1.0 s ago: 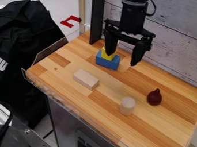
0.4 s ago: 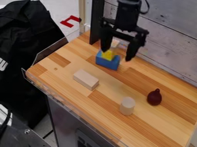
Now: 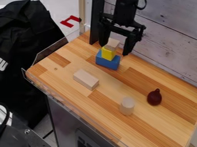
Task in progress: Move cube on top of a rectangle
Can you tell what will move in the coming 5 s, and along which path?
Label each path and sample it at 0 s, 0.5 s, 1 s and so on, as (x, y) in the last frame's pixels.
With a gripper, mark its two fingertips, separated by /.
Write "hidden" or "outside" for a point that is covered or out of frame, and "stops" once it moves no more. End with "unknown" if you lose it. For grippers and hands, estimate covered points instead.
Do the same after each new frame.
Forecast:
small wooden cube: (112, 45) (111, 45) (110, 44) (110, 45) (110, 45) (109, 45) (109, 44) (107, 41) (94, 43) (83, 55) (81, 64)
black robot gripper: (102, 46)/(125, 55) (100, 42)/(121, 51) (94, 41)/(115, 49) (94, 44)/(115, 51) (95, 47)/(115, 53) (97, 49)/(114, 54) (99, 51)/(113, 55) (97, 48)/(111, 52) (83, 50)/(98, 56) (73, 61)/(86, 67) (70, 70)/(83, 75)

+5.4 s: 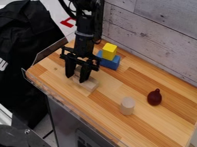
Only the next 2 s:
small wooden cube: (79, 72) (82, 72) (84, 73) (86, 74) (87, 75)
wooden rectangular block: (85, 81) (88, 82) (91, 82) stops
black robot gripper: (69, 77)/(81, 83) (71, 78)/(84, 83) (74, 79)/(87, 84) (74, 79)/(90, 85) (73, 79)/(92, 87)

